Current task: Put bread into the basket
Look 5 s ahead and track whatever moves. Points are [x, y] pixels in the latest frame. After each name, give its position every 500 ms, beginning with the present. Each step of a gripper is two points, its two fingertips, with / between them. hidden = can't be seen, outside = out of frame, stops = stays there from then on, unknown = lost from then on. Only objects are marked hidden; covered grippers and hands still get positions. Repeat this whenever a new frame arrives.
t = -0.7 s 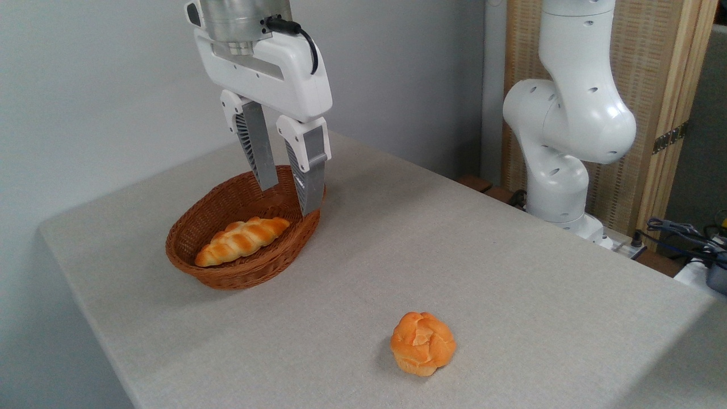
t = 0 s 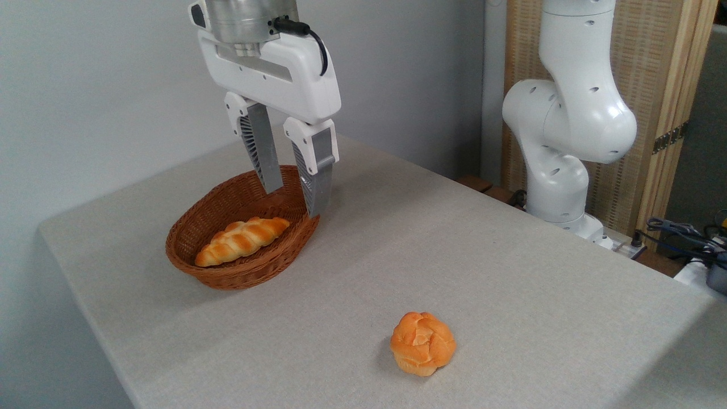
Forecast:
round orange bread roll: [423, 343] [423, 343] [423, 343] [423, 347] [424, 351] [395, 321] [346, 268] [297, 215] [269, 184] [264, 190] [262, 194]
white robot gripper with gray fingers: [275, 190]/[317, 215] [330, 238]/[370, 267] [385, 286]/[424, 320] [402, 322]/[436, 357] [401, 334]/[431, 369] [374, 305]/[402, 336] [328, 255]/[352, 279] [282, 204]/[302, 222] [255, 176]/[275, 190] [248, 176]/[274, 192] [258, 179]/[287, 198]

